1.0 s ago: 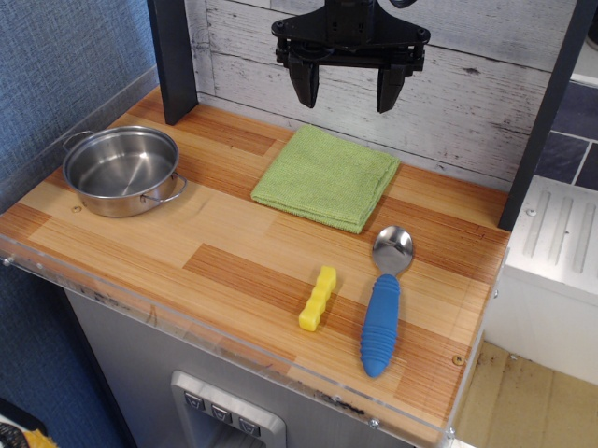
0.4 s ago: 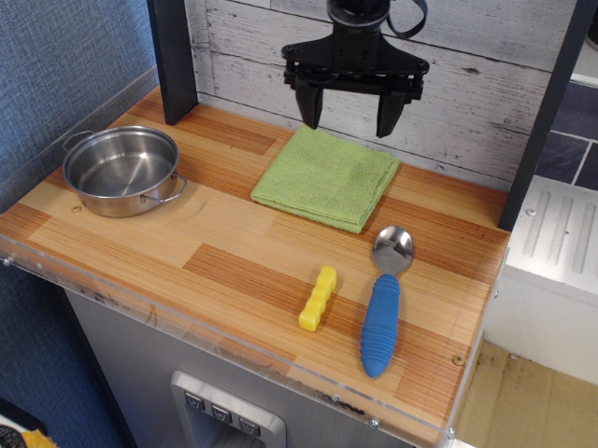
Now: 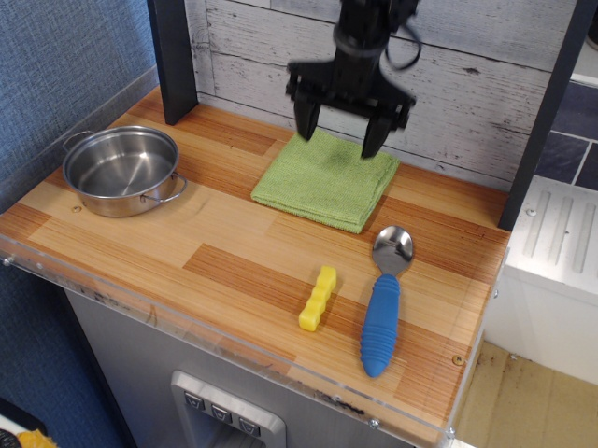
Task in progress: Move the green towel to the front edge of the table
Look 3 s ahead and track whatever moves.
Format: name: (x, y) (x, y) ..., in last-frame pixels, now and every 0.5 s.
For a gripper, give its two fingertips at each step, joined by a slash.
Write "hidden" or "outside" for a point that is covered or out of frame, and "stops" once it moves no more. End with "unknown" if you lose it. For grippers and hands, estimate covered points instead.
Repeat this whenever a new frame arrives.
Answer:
green towel: (327, 177) (326, 178) (321, 180) (278, 209) (227, 246) (209, 268) (206, 270)
black robot gripper: (306, 140)/(366, 158) (295, 168)/(350, 188) (291, 174)/(346, 189) (247, 200)/(303, 219) (193, 236)/(254, 257) (171, 260)/(235, 282) (164, 231)/(235, 246)

